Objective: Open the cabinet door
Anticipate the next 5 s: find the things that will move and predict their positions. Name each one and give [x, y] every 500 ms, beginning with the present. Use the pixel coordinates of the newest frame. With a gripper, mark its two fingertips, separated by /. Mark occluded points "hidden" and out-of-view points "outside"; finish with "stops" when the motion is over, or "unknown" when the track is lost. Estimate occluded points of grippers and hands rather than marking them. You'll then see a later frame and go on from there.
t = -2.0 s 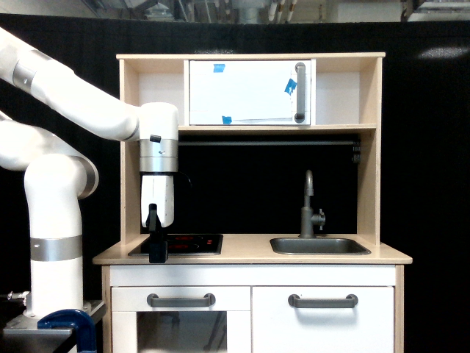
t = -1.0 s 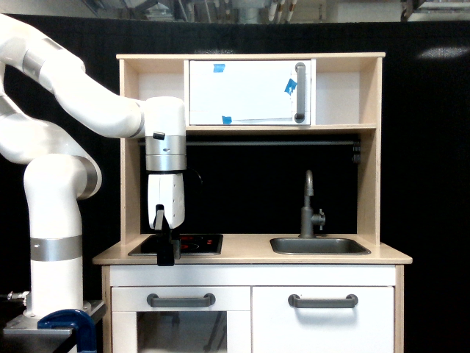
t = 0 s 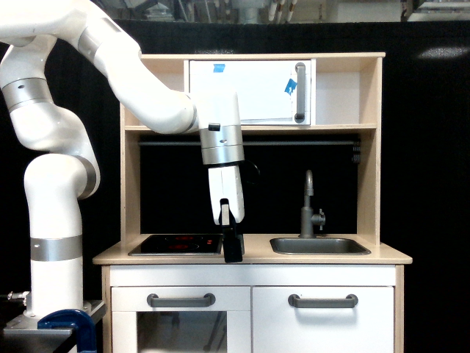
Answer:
gripper: [238, 245]/[234, 256] [286, 241]/[284, 251] [318, 239]/[320, 251] [327, 236]/[332, 253] [324, 231]/[336, 253] [319, 231]/[332, 258] [315, 233]/[329, 263] [318, 236]/[324, 266] [317, 237]/[325, 266] [314, 239]/[326, 269] [312, 247]/[326, 276]

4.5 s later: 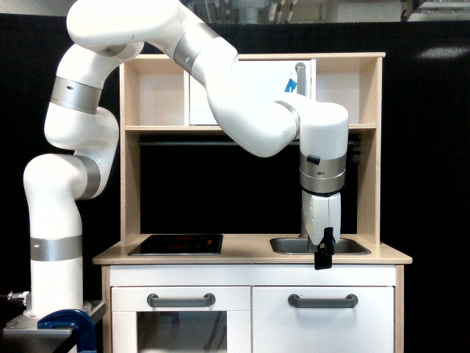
white cabinet door with grey handle: [323, 321] [323, 321] [323, 321] [323, 321] [323, 321] [323, 321] [323, 321] [324, 321] [324, 321] [325, 322] [339, 327]
gripper: [314, 239]/[326, 269] [312, 247]/[326, 276] [310, 261]/[322, 290] [313, 273]/[326, 303] [314, 281]/[326, 311] [313, 286]/[325, 316] [311, 286]/[322, 316] [306, 291]/[318, 321] [307, 294]/[319, 325] [311, 297]/[323, 329] [332, 304]/[347, 339]

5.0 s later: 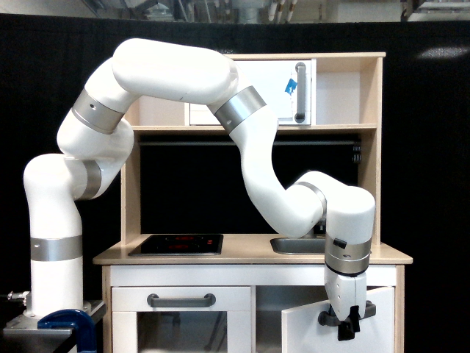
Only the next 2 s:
white cabinet door with grey handle: [339, 327] [345, 328] [351, 329] stops
gripper: [332, 304]/[347, 339] [354, 303]/[372, 339] [357, 303]/[375, 340] [357, 301]/[376, 338] [350, 262]/[368, 295]

